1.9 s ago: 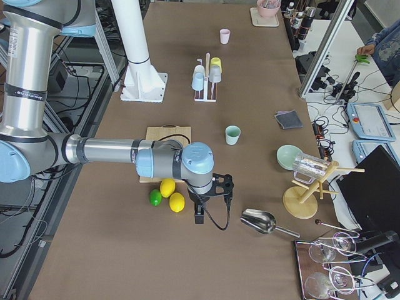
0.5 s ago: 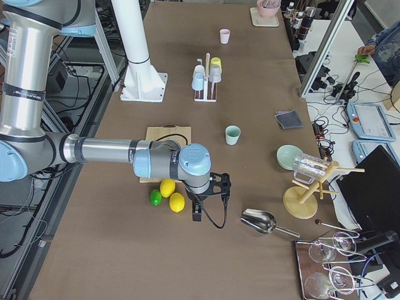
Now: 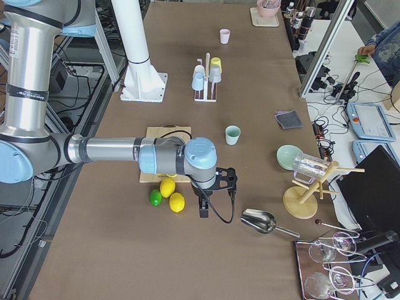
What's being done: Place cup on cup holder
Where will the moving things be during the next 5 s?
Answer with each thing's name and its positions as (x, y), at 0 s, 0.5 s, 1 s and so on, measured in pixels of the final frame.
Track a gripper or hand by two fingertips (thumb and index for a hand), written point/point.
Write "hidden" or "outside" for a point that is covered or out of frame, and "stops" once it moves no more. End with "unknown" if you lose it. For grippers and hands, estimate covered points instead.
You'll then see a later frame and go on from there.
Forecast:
person's hand: (364, 54)/(358, 52) (364, 54)/(359, 52) (376, 56)/(371, 58) (389, 59)/(385, 64) outside outside outside outside outside outside outside
robot's left gripper: outside outside outside outside outside outside outside/(233, 2) (235, 1)/(232, 7) (233, 8)/(231, 15) (234, 13)/(231, 19) (233, 21)/(230, 28)
robot's right gripper: (207, 189)/(208, 211) (209, 185)/(210, 207) (212, 178)/(215, 199) (222, 161)/(228, 179) (224, 144)/(233, 158) (227, 133)/(237, 145) (235, 122)/(246, 132) (234, 120)/(247, 129) (230, 124)/(243, 131) (226, 129)/(239, 135) (224, 134)/(237, 139)

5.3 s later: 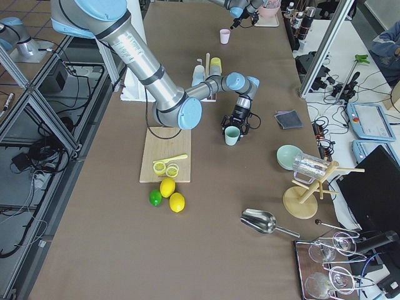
mint green cup: (232, 136) (232, 136) (232, 137) (232, 138) (234, 137) (239, 140) (246, 146) (247, 142) (244, 141) (242, 139) (243, 136)
robot's left gripper: (234, 24)/(231, 30) (236, 28)/(232, 35) (234, 31)/(231, 38) (232, 32)/(230, 39) (231, 33)/(229, 40) (230, 34)/(229, 41) (228, 36)/(227, 43) (226, 37)/(225, 43) stops
robot's right gripper: (223, 136)/(237, 142) (223, 139)/(237, 145) (223, 140)/(238, 146) (223, 142)/(237, 148) (225, 143)/(236, 147) (231, 144)/(243, 148) (239, 149)/(250, 155) (239, 145)/(251, 151) (239, 139)/(251, 144) (232, 140)/(244, 147) (235, 137)/(247, 142)

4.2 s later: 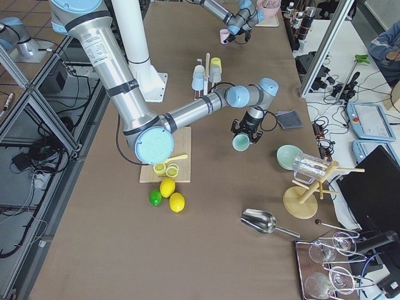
mint green cup: (241, 141) (242, 138) (244, 134) (244, 128) (243, 118) (242, 107) (242, 92) hidden hidden hidden (216, 74)
pink cup: (224, 36) (224, 35) (224, 34) (226, 31) (230, 24) (236, 18) (249, 21) (251, 31) (249, 36) (240, 34) (230, 33)
person's hand: (392, 55)/(387, 58) (392, 54)/(388, 57) (393, 53)/(388, 56) (393, 51)/(389, 54) (395, 45)/(391, 48) (396, 39)/(392, 43) outside outside outside outside (398, 39)/(394, 43)
robot's left gripper: (225, 37)/(224, 43) (225, 37)/(224, 43) (224, 38)/(223, 43) (225, 32)/(224, 37) (230, 25)/(228, 29) (237, 21)/(234, 25) (252, 22)/(247, 27) (257, 36)/(252, 41) (256, 38)/(250, 41) (250, 35)/(243, 37) (238, 34)/(230, 36)
robot's right gripper: (235, 139)/(247, 145) (234, 140)/(246, 146) (235, 133)/(248, 138) (236, 127)/(248, 130) (236, 116)/(248, 118) (233, 103)/(246, 106) (235, 87)/(248, 90) (238, 74)/(251, 77) (237, 61)/(248, 65) (231, 49)/(241, 55) (226, 48)/(236, 55)

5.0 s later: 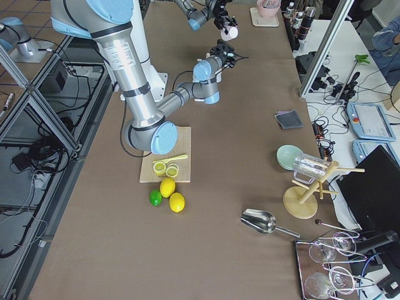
pink cup: (229, 32) (222, 35) (214, 37) (207, 39) (205, 44) (204, 48) (202, 52) (202, 53) (202, 54) hidden hidden
robot's left gripper: (237, 34)/(228, 36) (227, 31)/(218, 32) (220, 35)/(211, 37) (215, 39)/(206, 40) (211, 44)/(202, 46) (209, 49)/(200, 51) (210, 52)/(201, 54) stops
robot's right gripper: (226, 49)/(235, 56) (224, 55)/(233, 62) (221, 59)/(230, 65) (218, 61)/(227, 66) (218, 62)/(227, 68) (218, 62)/(227, 68) (217, 62)/(227, 67) (215, 62)/(227, 69) (214, 61)/(226, 69) (213, 54)/(225, 62) (214, 48)/(226, 56)

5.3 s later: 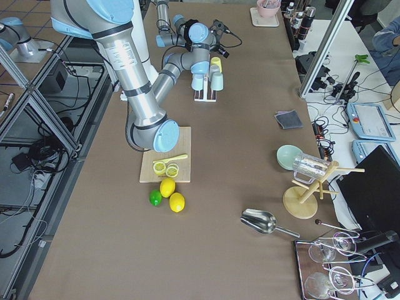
robot's left gripper: (208, 54)/(199, 56) (208, 54)/(199, 57) (209, 53)/(197, 56) (209, 50)/(198, 54) (220, 42)/(209, 46) (241, 29)/(232, 37) (258, 18)/(250, 27) (256, 8)/(250, 19) (243, 6)/(238, 16) (233, 3)/(231, 12) outside/(227, 2)
robot's right gripper: (213, 45)/(225, 55) (223, 66)/(236, 74) (241, 94)/(256, 103) (235, 141)/(244, 159) (218, 198)/(219, 222) (211, 218)/(209, 242) (218, 211)/(214, 233) (219, 208)/(215, 230) (217, 206)/(214, 229) (214, 207)/(211, 229) (212, 208)/(209, 231)

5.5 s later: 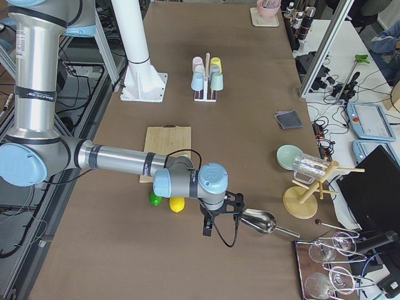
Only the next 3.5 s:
person's hand: (399, 44)/(396, 48) (399, 44)/(396, 48) (388, 57)/(385, 61) (383, 63)/(379, 68) stops

